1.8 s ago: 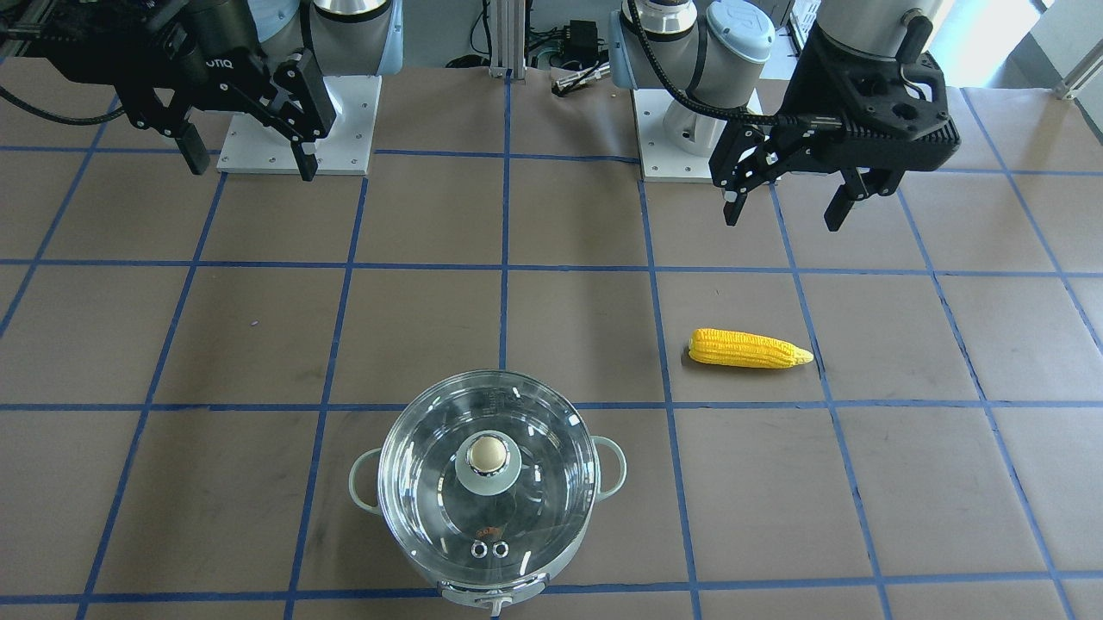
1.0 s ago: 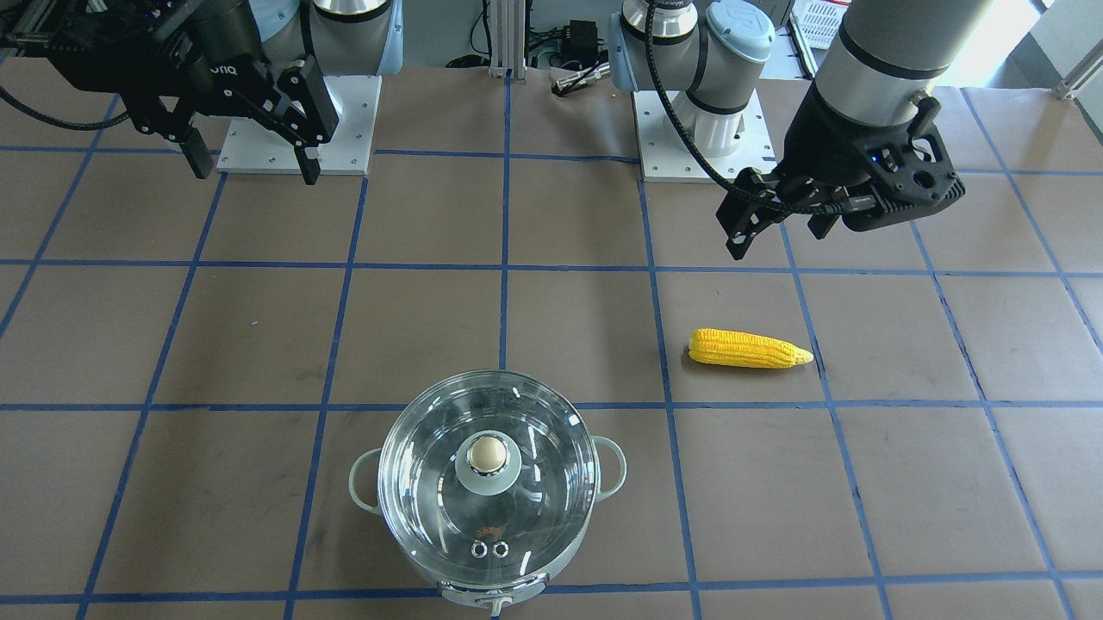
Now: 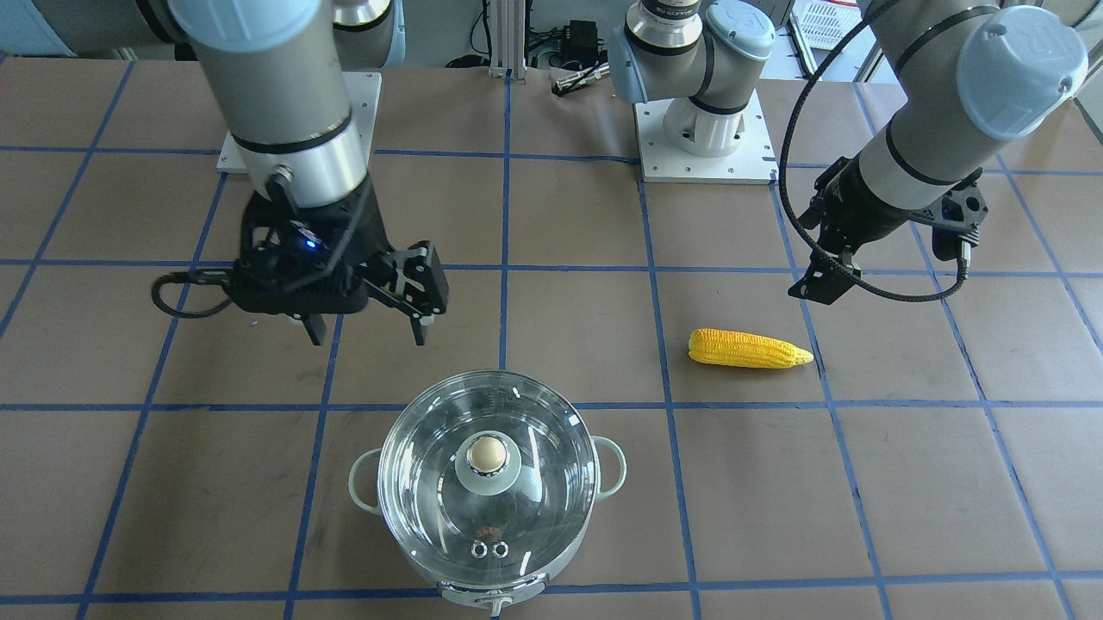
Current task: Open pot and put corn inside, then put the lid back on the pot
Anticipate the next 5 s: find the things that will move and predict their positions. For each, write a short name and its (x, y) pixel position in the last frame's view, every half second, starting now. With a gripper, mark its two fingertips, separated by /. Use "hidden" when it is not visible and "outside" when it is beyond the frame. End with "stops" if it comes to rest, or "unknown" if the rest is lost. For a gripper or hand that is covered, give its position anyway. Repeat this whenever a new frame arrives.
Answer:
glass pot lid: (488, 474) (488, 474) (488, 474) (488, 474) (488, 474) (488, 474) (488, 474) (488, 474) (479, 449) (466, 413) (347, 282)
yellow corn cob: (748, 350) (748, 350) (748, 350) (748, 350) (748, 350) (748, 350) (748, 350) (748, 350) (751, 349) (755, 348) (810, 336)
robot's left gripper: (802, 230)/(797, 293) (791, 282)/(801, 341) (773, 305)/(782, 362) (762, 309)/(769, 366) (750, 308)/(756, 365) (744, 322)/(749, 377) (740, 327)/(745, 382) (739, 327)/(744, 382) (737, 336)/(741, 375) (742, 338)/(745, 364) (792, 324)/(799, 352)
robot's right gripper: (415, 344)/(322, 342) (530, 435)/(446, 435) (523, 463)/(440, 465) (516, 471)/(440, 472) (515, 473)/(446, 474) (512, 474)/(451, 474) (508, 475)/(456, 474) (505, 476)/(461, 474) (506, 471)/(461, 469) (492, 408)/(442, 407) (370, 269)/(316, 264)

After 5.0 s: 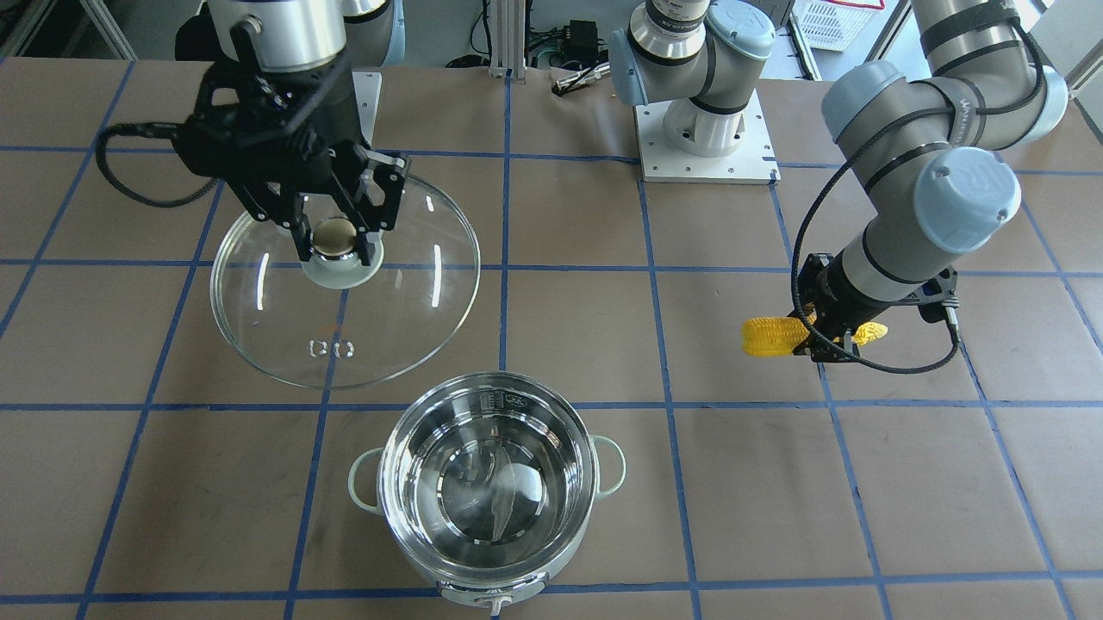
glass pot lid: (345, 279) (317, 231) (303, 207) (302, 205) (296, 207) (290, 208) (286, 208) (283, 208) (282, 208) (283, 220) (295, 276)
yellow corn cob: (812, 336) (780, 352) (706, 379) (594, 414) (538, 435) (509, 449) (507, 457) (505, 464) (495, 475) (486, 484) (485, 485)
robot's left gripper: (794, 324)/(800, 352) (793, 339)/(803, 363) (680, 368)/(689, 394) (575, 409)/(581, 434) (513, 438)/(516, 464) (494, 442)/(496, 467) (494, 448)/(496, 473) (493, 457)/(495, 483) (487, 431)/(493, 498) (497, 413)/(502, 489) (635, 398)/(646, 477)
robot's right gripper: (367, 266)/(313, 261) (324, 205)/(270, 200) (325, 195)/(272, 190) (324, 195)/(271, 191) (323, 196)/(269, 192) (312, 198)/(258, 193) (311, 197)/(256, 192) (305, 196)/(251, 191) (305, 195)/(251, 190) (303, 199)/(248, 193) (311, 261)/(256, 257)

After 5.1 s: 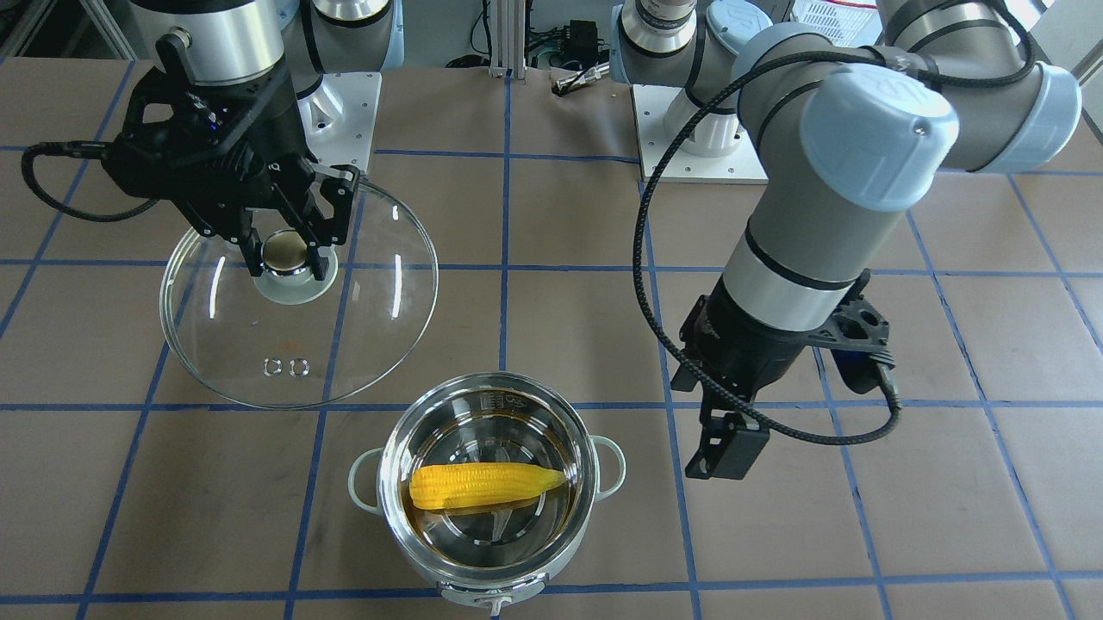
glass pot lid: (298, 291) (397, 362) (474, 417) (490, 435) (487, 455) (487, 466) stops
robot's left gripper: (681, 394)/(696, 474) (780, 300)/(775, 368) (834, 252)/(804, 313) (822, 263)/(769, 309) (816, 269)/(745, 297) (793, 260)/(714, 266) (785, 240)/(704, 238) (801, 233)/(719, 234) stops
robot's right gripper: (322, 280)/(266, 276) (441, 363)/(390, 360) (501, 406)/(452, 403) (513, 429)/(467, 428) (506, 456)/(460, 454) (508, 465)/(463, 463) (510, 471)/(465, 469) stops

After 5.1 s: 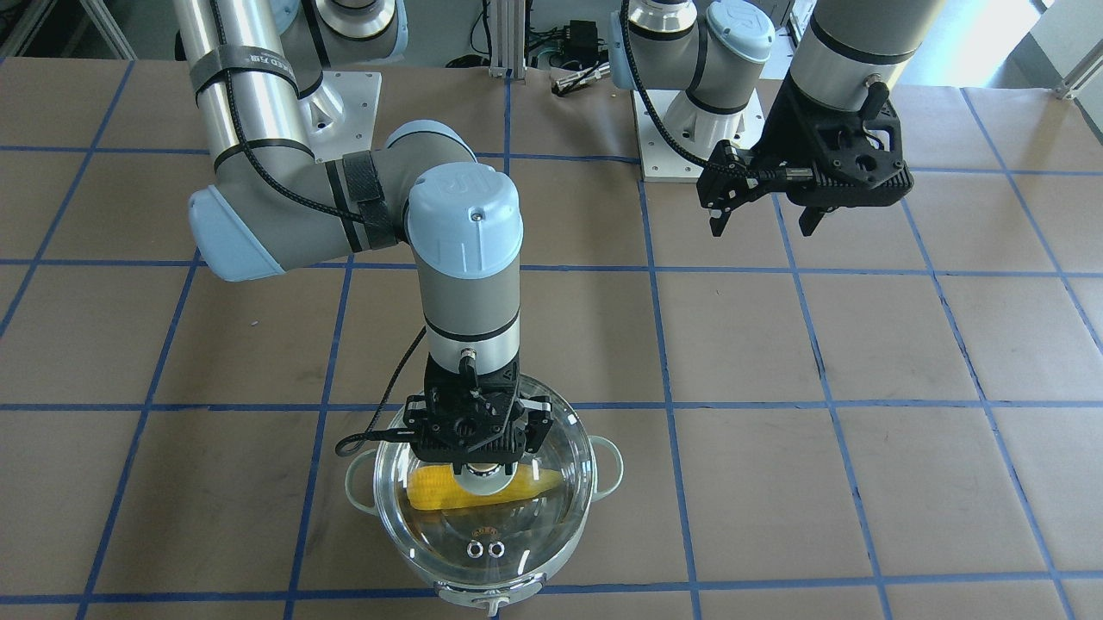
robot's right gripper: (504, 476)/(460, 474) (502, 476)/(457, 474) (501, 475)/(456, 473) (518, 471)/(440, 467) (499, 444)/(414, 439) (378, 306)/(287, 290) (319, 198)/(224, 179) (326, 185)/(228, 173) (354, 185)/(254, 184) stops

